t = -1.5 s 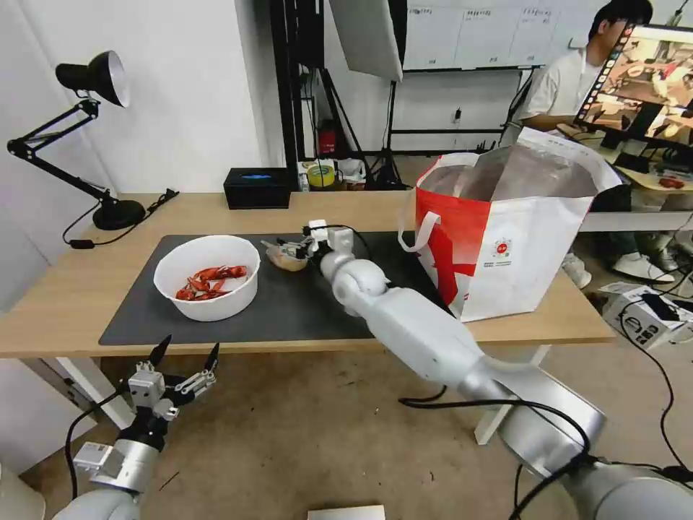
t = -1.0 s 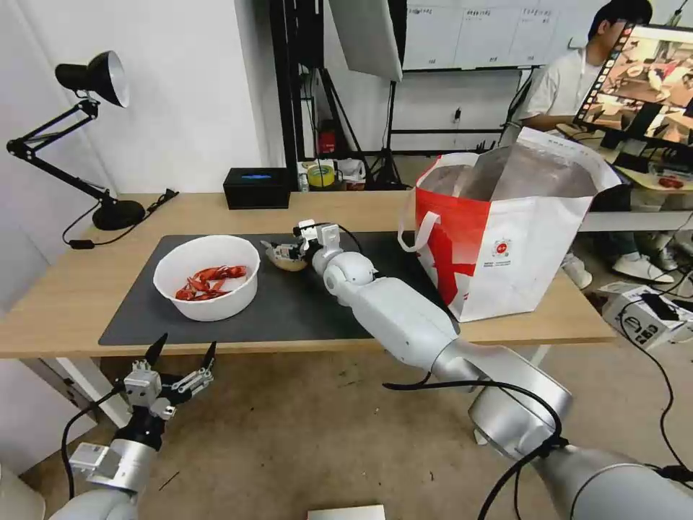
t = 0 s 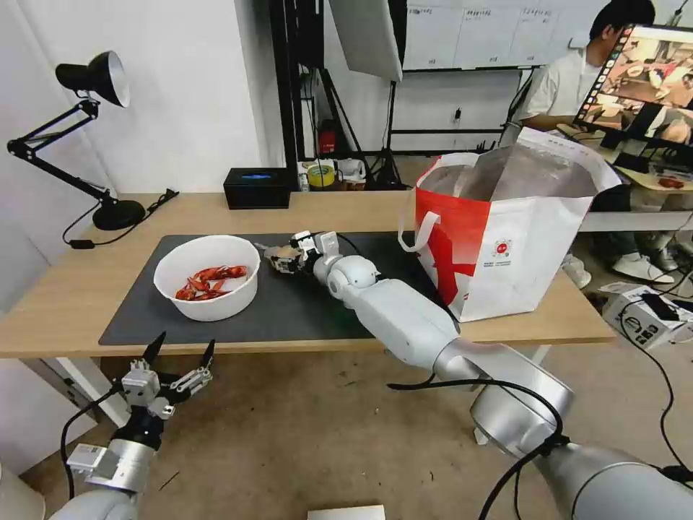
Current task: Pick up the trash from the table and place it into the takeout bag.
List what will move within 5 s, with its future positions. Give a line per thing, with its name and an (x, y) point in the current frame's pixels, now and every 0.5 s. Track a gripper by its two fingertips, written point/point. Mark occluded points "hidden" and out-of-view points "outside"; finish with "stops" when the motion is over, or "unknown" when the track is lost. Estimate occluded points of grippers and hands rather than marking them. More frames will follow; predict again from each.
crumpled plastic wrapper with brown scraps: (281, 257) (295, 242) (308, 226) (396, 174) (480, 151) (514, 147) hidden hidden hidden hidden hidden
robot's left gripper: (163, 336)/(214, 342) (163, 334)/(215, 341) (164, 332)/(216, 339) (182, 330)/(233, 339) (200, 326)/(250, 335) (201, 328)/(250, 338) (202, 329)/(252, 338) (201, 329)/(251, 339) (181, 338)/(234, 345) (174, 342)/(228, 348) (175, 347)/(228, 353)
robot's right gripper: (297, 250)/(274, 259) (290, 254)/(284, 256) (309, 229)/(306, 230) (397, 175)/(394, 175) (501, 147)/(498, 146) (525, 141)/(522, 141) (525, 148)/(503, 145) (530, 157)/(484, 152) (466, 178)/(419, 191) (458, 268)/(413, 284) (470, 328)/(423, 339)

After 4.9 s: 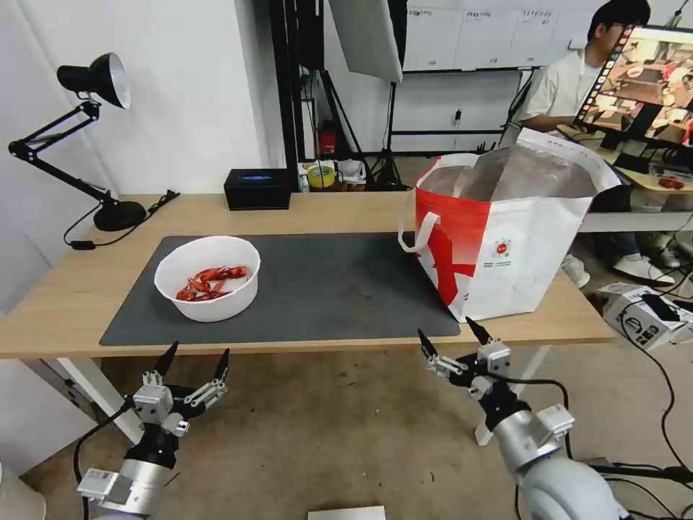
white bowl with crayfish shells: (207, 277) (207, 277) (207, 277) (207, 277) (207, 277) (207, 277) (209, 277) (214, 280) (227, 283) (244, 252) (281, 215)
robot's left gripper: (175, 345)/(228, 351) (178, 350)/(230, 356) (152, 328)/(204, 330) (136, 276)/(187, 277) (141, 270)/(189, 270) (142, 289)/(186, 280) (155, 292)/(189, 282) (174, 288)/(185, 284) (190, 274)/(190, 274) (204, 243)/(204, 243) (237, 204)/(237, 204)
robot's right gripper: (467, 318)/(420, 331) (466, 342)/(421, 352) stops

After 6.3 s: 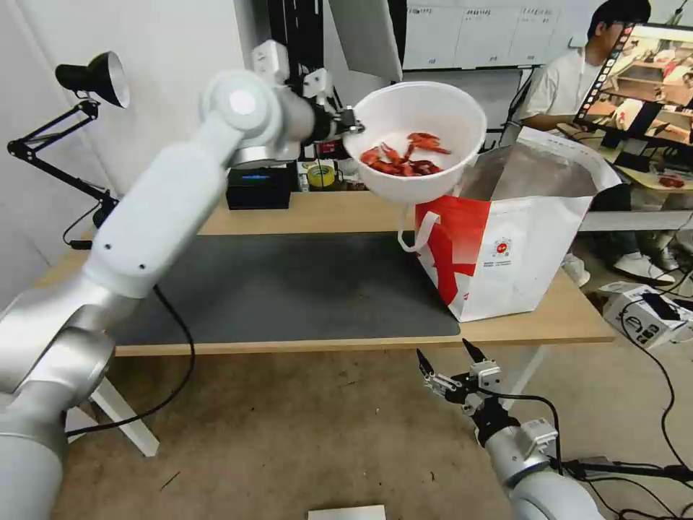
white bowl with crayfish shells: (415, 142) (457, 131) (489, 126) (479, 147) (480, 170) (479, 195) (468, 217) (462, 230) stops
robot's left gripper: (363, 127)/(364, 127) (408, 119)/(408, 119) (433, 119)/(433, 118) (425, 135)/(425, 135) (432, 141)/(432, 141) (429, 179)/(429, 179) (428, 195)/(434, 195) (425, 184)/(457, 186) (393, 146)/(444, 139) (310, 182)/(353, 174) (232, 224)/(276, 218)

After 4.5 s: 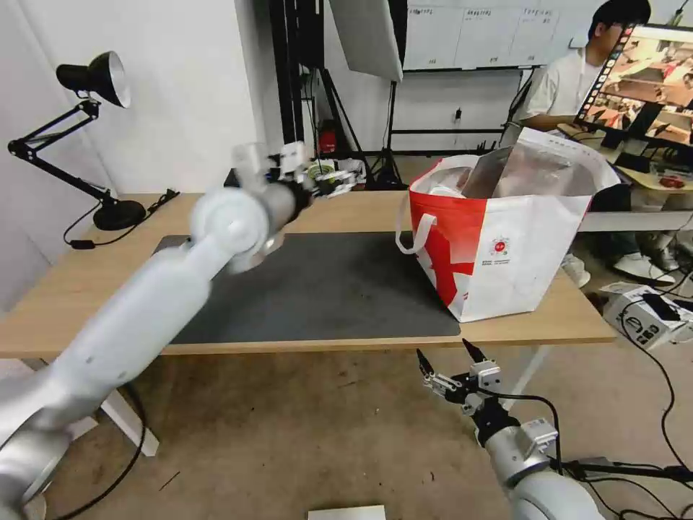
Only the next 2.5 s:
robot's left gripper: (310, 182)/(353, 174) (232, 224)/(276, 218) (182, 285)/(229, 286) (158, 330)/(206, 329) (151, 354)/(199, 349) (151, 353)/(198, 348)

